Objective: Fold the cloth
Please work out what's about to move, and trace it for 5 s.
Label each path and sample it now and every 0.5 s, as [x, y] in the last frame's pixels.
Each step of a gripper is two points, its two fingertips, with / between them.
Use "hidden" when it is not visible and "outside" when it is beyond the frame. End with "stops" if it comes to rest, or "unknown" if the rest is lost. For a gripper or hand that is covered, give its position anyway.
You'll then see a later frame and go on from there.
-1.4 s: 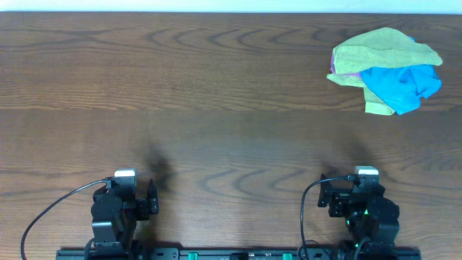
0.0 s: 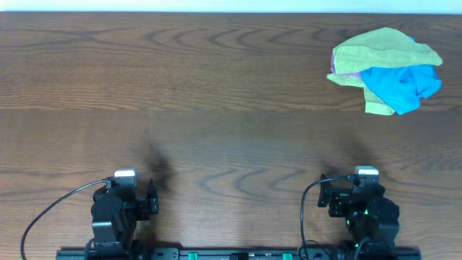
light green cloth: [384, 52] [384, 52] [384, 52] [384, 52] [384, 52] [384, 52] [384, 52] [384, 52] [383, 51] [379, 46] [328, 68]
robot's right gripper: [322, 176]/[359, 176] [322, 176]/[359, 176] [324, 171]/[360, 172] [351, 124]/[390, 134] [383, 52]/[422, 68] [386, 37]/[417, 56] [379, 39]/[407, 57] [376, 40]/[401, 61] [388, 50]/[388, 50] [398, 29]/[398, 29] [329, 37]/[329, 37]

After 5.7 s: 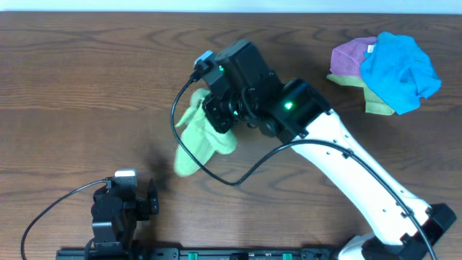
light green cloth: [204, 132] [216, 131] [228, 131] stops
robot's right gripper: [204, 105]/[204, 105] [244, 81]/[277, 70] [254, 99]/[286, 93] [254, 141]/[275, 135] [242, 144]/[261, 136] [246, 145]/[260, 138] [252, 140]/[255, 139] [251, 145]/[264, 140] [244, 145]/[257, 138] [248, 143]/[260, 137] [251, 144]/[259, 140]

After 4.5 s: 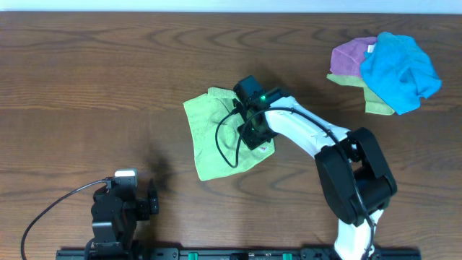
light green cloth: [228, 131] [229, 132] [231, 132] [235, 131] [250, 127] [275, 126] [281, 126] [281, 126] [281, 126] [281, 126] [271, 133]
robot's left gripper: [116, 181]/[152, 181] [116, 181]/[152, 181] [116, 181]/[152, 181] [130, 179]/[164, 178] [153, 163]/[182, 160] [176, 154]/[197, 148] [187, 160]/[209, 155] [182, 155]/[205, 149] [161, 147]/[182, 136] stops
robot's right gripper: [248, 143]/[260, 137] [251, 144]/[259, 140] [260, 142]/[260, 142] [269, 122]/[269, 122] [304, 110]/[304, 110] [337, 105]/[339, 105] [296, 115]/[318, 110] [250, 143]/[268, 128] [253, 160]/[271, 144] [255, 173]/[269, 158] [269, 173]/[269, 173]

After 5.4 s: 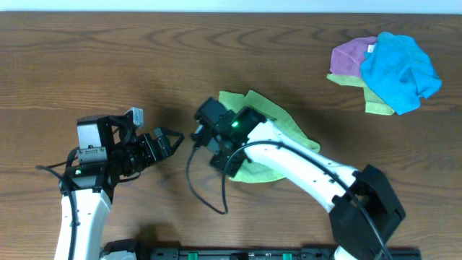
light green cloth: [263, 139] [262, 140] [261, 141] [261, 141] [261, 141] [261, 141] [262, 141] [262, 140] [263, 140] [264, 134] [262, 120]
robot's left gripper: [161, 147]/[182, 136] [161, 147]/[183, 136] [172, 160]/[194, 149] [191, 171]/[217, 159] [206, 170]/[228, 156] [222, 168]/[241, 153] [238, 168]/[238, 167] [240, 166]/[240, 166] [239, 165]/[239, 164] [238, 152]/[238, 151] [220, 93]/[220, 93]
robot's right gripper: [221, 171]/[229, 157] [233, 151]/[247, 137] [279, 128]/[303, 122] [295, 151]/[322, 151] [301, 149]/[329, 152] [305, 149]/[332, 153] [305, 151]/[331, 155] [302, 150]/[325, 154] [306, 149]/[319, 152] [314, 149]/[314, 149] [316, 130]/[316, 130]

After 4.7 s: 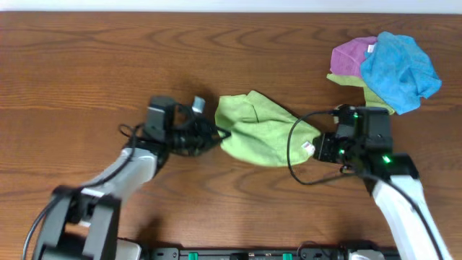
light green cloth: [264, 130] [261, 113] [258, 97] [254, 84] [249, 76] [252, 99] [255, 122] [260, 134] [263, 137] stops
robot's left gripper: [230, 133]/[230, 133] [219, 78]/[219, 78] [210, 58]/[210, 58] [199, 54]/[199, 54] [197, 51]/[197, 50] [200, 61]/[200, 61] [187, 120]/[188, 120] [183, 133]/[183, 133] [198, 131]/[210, 127] [236, 125]/[245, 125] [238, 129]/[240, 129]
robot's right gripper: [314, 140]/[314, 140] [316, 124]/[316, 124] [327, 98]/[327, 98] [324, 89]/[324, 89] [311, 65]/[311, 65] [309, 76]/[309, 76] [306, 123]/[306, 123] [298, 155]/[315, 157] [294, 141]/[320, 140] [278, 120]/[303, 116] [264, 104]/[287, 99]

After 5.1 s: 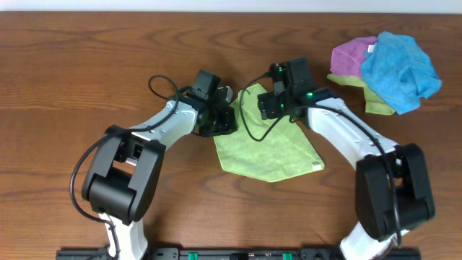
light green cloth: [263, 137] [263, 137] [263, 137] [263, 137] [263, 136] [264, 135] [265, 134] [269, 131] [279, 122] stops
robot's left gripper: [235, 129]/[237, 128] [220, 127]/[221, 127] [219, 127]/[220, 127] [219, 128]/[220, 128] [219, 128]/[220, 128] [219, 128]/[220, 128] [219, 128]/[219, 128] [218, 129]/[218, 129] [218, 129]/[218, 129] [220, 116]/[221, 116] [223, 116]/[223, 116]
robot's right gripper: [258, 105]/[281, 99] [248, 110]/[269, 103] [240, 108]/[259, 101] [241, 107]/[257, 102] [245, 108]/[257, 104] [253, 100]/[253, 100] [255, 93]/[255, 93] [272, 91]/[272, 91] [286, 86]/[302, 83] [284, 79]/[302, 75] [279, 80]/[295, 77]

